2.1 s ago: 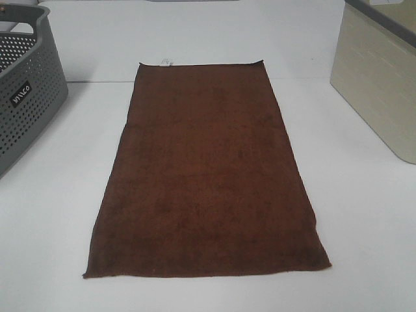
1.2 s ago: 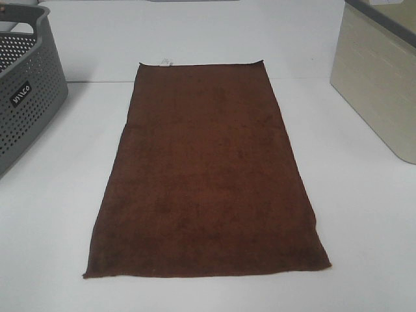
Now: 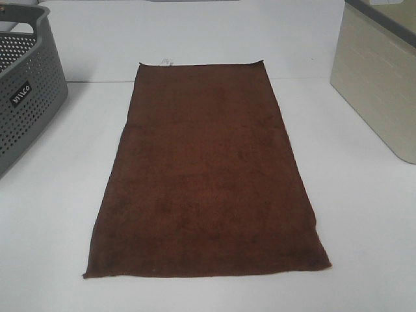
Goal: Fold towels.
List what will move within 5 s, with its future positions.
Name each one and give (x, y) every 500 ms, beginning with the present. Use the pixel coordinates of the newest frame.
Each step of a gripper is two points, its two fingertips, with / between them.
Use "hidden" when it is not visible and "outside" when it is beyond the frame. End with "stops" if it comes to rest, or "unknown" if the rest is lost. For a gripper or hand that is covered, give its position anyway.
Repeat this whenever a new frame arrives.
left gripper: outside outside outside outside outside outside (58, 224)/(25, 240) (86, 227)/(59, 243) (98, 224)/(74, 240) (108, 225)/(96, 236) (118, 226)/(117, 231)
right gripper: outside outside outside outside outside outside (352, 213)/(401, 231) (314, 213)/(360, 228) (295, 219)/(335, 236) (294, 223)/(316, 234) (293, 227)/(296, 232)

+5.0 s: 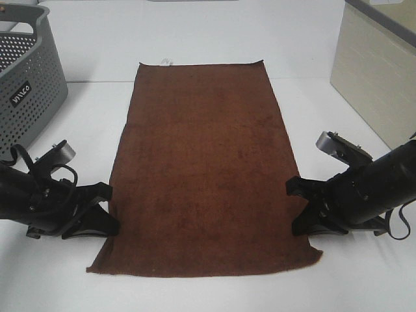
brown towel: (205, 177) (200, 183) (196, 204) (193, 184) (193, 156) (193, 140) (193, 123) stops
left gripper: (118, 226)/(117, 231) (102, 233)/(99, 239) (81, 264)/(78, 271) (85, 230)/(82, 237) (101, 169)/(98, 174) (113, 126)/(110, 131) (125, 84)/(122, 88) (139, 74)/(122, 82) (149, 76)/(116, 87) (140, 78)/(104, 90) (127, 92)/(87, 106)
right gripper: (293, 227)/(296, 232) (298, 231)/(301, 236) (309, 264)/(312, 271) (301, 214)/(304, 221) (287, 148)/(290, 153) (273, 112)/(276, 117) (259, 77)/(262, 81) (248, 71)/(266, 76) (243, 75)/(277, 82) (248, 78)/(284, 86) (253, 90)/(291, 101)

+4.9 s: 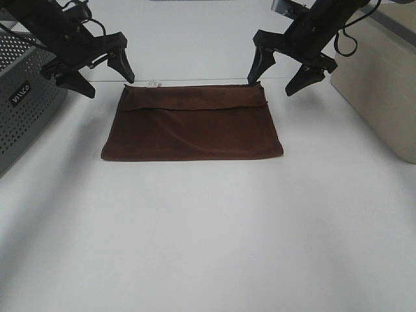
brown towel: (193, 123) (193, 123) (193, 123) (193, 123) (193, 123) (192, 135) (191, 149) (189, 141) (189, 135) stops
left gripper: (132, 81)/(93, 95) (114, 123)/(72, 136) (120, 143)/(79, 154) (135, 136)/(100, 148) (123, 145)/(116, 149) (114, 156)/(110, 159) (105, 168)/(101, 172) (100, 139)/(96, 143) (111, 122)/(106, 125) (124, 121)/(98, 130) (127, 125)/(96, 134)
right gripper: (250, 83)/(288, 94) (260, 110)/(300, 122) (261, 118)/(299, 128) (253, 136)/(283, 144) (261, 141)/(268, 143) (268, 149)/(272, 150) (274, 157)/(278, 159) (273, 135)/(277, 137) (264, 123)/(275, 126) (256, 119)/(287, 127) (253, 116)/(291, 126)

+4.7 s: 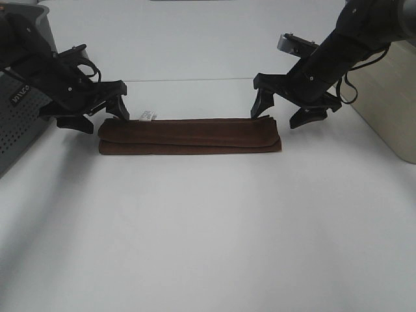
brown towel: (190, 136) (190, 136) (188, 133) (186, 129) (187, 127) (203, 134) stops
left gripper: (127, 119)/(92, 131) (126, 130)/(100, 137) (141, 112)/(122, 118) (157, 93)/(146, 97) (181, 81)/(175, 83) (238, 88)/(208, 103) (212, 65)/(177, 79) (182, 41)/(144, 53) (176, 37)/(137, 49) (151, 47)/(108, 52) (91, 56)/(66, 58)
right gripper: (253, 116)/(291, 126) (253, 116)/(291, 126) (257, 109)/(296, 118) (260, 101)/(302, 109) (265, 92)/(307, 100) (268, 91)/(312, 100) (229, 94)/(265, 109) (187, 96)/(215, 120) (203, 112)/(233, 129) (233, 96)/(270, 108) (276, 87)/(323, 96)

